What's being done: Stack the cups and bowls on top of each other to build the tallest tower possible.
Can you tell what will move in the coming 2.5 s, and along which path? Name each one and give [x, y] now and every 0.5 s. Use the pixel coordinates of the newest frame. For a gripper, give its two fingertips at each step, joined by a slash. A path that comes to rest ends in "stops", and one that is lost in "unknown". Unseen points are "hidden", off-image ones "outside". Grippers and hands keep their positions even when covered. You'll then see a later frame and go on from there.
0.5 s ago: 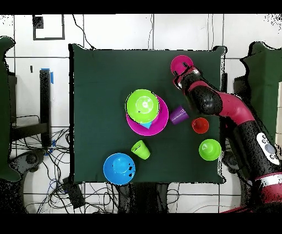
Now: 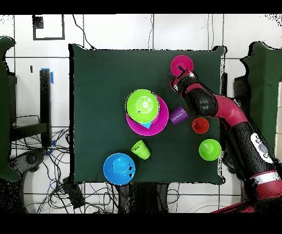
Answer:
gripper: [172, 73]/[178, 67] [169, 75]/[176, 70] [168, 76]/[174, 71] [165, 74]/[171, 69] [164, 72]/[171, 67] [174, 70]/[180, 64]

